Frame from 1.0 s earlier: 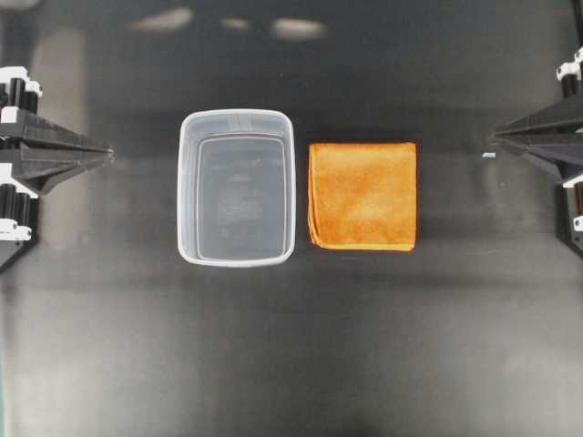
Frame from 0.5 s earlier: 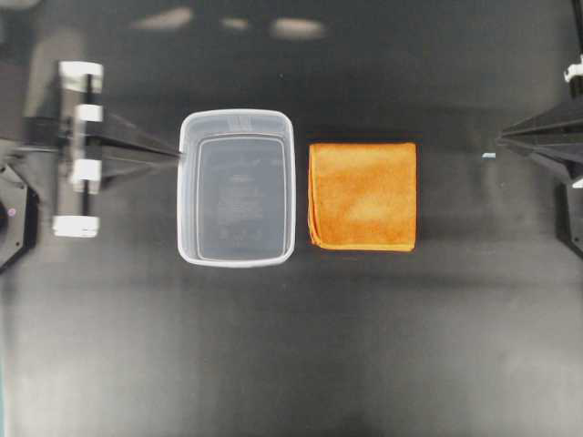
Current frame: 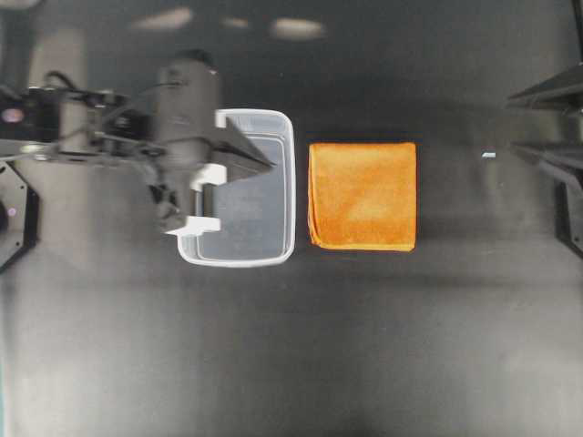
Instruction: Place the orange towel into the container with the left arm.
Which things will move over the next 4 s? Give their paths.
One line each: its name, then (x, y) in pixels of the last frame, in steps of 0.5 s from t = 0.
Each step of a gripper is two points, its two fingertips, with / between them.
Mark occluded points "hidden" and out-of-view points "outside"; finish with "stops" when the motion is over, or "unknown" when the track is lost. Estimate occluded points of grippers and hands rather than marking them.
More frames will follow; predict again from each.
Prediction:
orange towel: (363, 196) (363, 196) (363, 196) (363, 196) (370, 198) (373, 195) (272, 185) (242, 176) (241, 173)
robot's left gripper: (267, 159)/(267, 168) (333, 124)/(334, 191) (370, 152)/(365, 211) (366, 173)/(361, 226) (368, 206)/(367, 214) (388, 186)/(387, 196) (263, 176)/(261, 185) (237, 168)/(236, 177) (239, 164)/(238, 176)
robot's right gripper: (516, 154)/(510, 97) (533, 155)/(525, 80) (551, 150)/(542, 73) (561, 146)/(550, 68) (567, 144)/(555, 66) (570, 148)/(557, 70) (571, 154)/(556, 76) (571, 156)/(556, 77) (570, 159)/(554, 81)

